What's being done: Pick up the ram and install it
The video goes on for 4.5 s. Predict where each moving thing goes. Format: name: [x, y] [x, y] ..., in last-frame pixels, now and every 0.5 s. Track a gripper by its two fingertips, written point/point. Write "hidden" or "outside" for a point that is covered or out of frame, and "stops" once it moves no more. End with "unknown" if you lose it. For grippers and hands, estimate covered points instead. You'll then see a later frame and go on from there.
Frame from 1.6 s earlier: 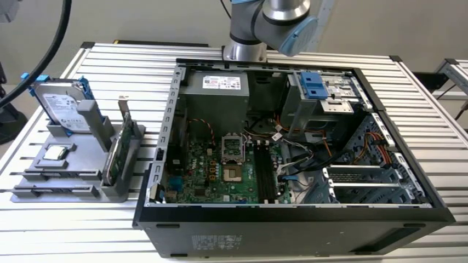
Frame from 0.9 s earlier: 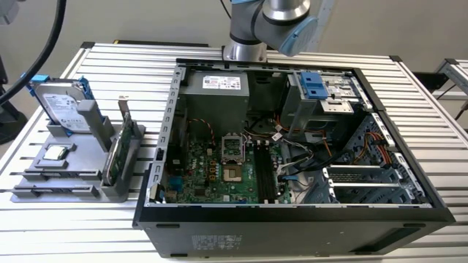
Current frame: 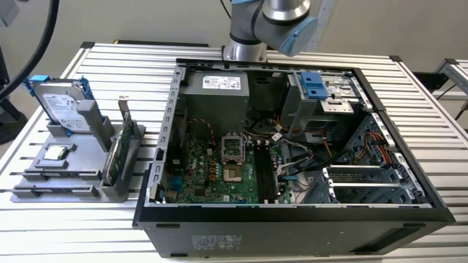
gripper: [14, 121]/[14, 121] [14, 121]/[14, 121] [14, 122]/[14, 122] [15, 122]/[15, 122] [15, 122]/[15, 122] outside/[19, 100] outside/[20, 95] stops

